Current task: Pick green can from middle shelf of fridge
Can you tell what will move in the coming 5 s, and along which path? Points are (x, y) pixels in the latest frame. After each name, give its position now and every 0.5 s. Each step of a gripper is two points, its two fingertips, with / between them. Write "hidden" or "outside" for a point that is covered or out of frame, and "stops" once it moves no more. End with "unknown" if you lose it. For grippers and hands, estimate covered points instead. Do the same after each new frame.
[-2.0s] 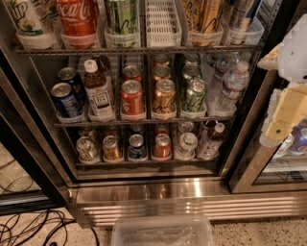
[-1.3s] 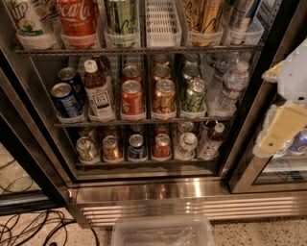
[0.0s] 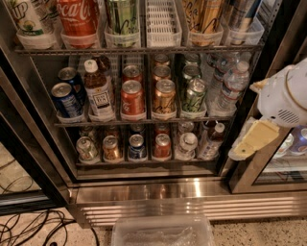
robot gripper: (231, 157)/(250, 87) (217, 160)/(248, 97) (204, 156)/(244, 99) (195, 150)/(240, 97) (193, 148)/(240, 97) (188, 145)/(243, 103) (194, 143)/(257, 114) (184, 139)/(246, 111) (180, 139)/(242, 111) (181, 135)/(237, 112) (179, 127)/(225, 109)

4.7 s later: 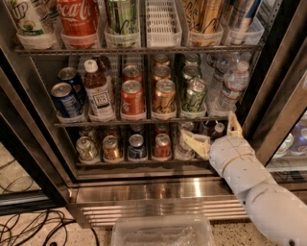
robot gripper: (181, 132)/(231, 112) (177, 125)/(222, 107) (175, 120)/(215, 104) (175, 116)/(212, 101) (177, 112)/(213, 99) (178, 110)/(213, 98) (179, 107)/(213, 96) (181, 105)/(214, 94) (182, 103)/(212, 94) (181, 100)/(211, 93) (181, 99)/(210, 92)

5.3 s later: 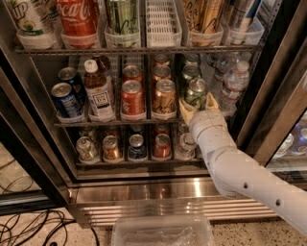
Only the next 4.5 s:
green can: (195, 96) (195, 96) (196, 95) (199, 93) (203, 91) (207, 93) (211, 102) (205, 111) (195, 120) (184, 129)
green can: (190, 83) (190, 83) (190, 83) (190, 84) (191, 87) (192, 91) (193, 96) stops
green can: (190, 69) (190, 69) (190, 69) (191, 70) (191, 72) (192, 76) (194, 82) stops
green can: (183, 61) (183, 61) (183, 61) (183, 62) (183, 63) (184, 66) (186, 70) stops
robot gripper: (180, 99)/(210, 93) (180, 99)/(209, 93) (181, 98)/(210, 91) (183, 95)/(213, 89) (187, 93)/(218, 87) (191, 96)/(222, 88) (195, 106)/(225, 96) (189, 117)/(220, 102) (179, 126)/(209, 110) (168, 135)/(198, 118)

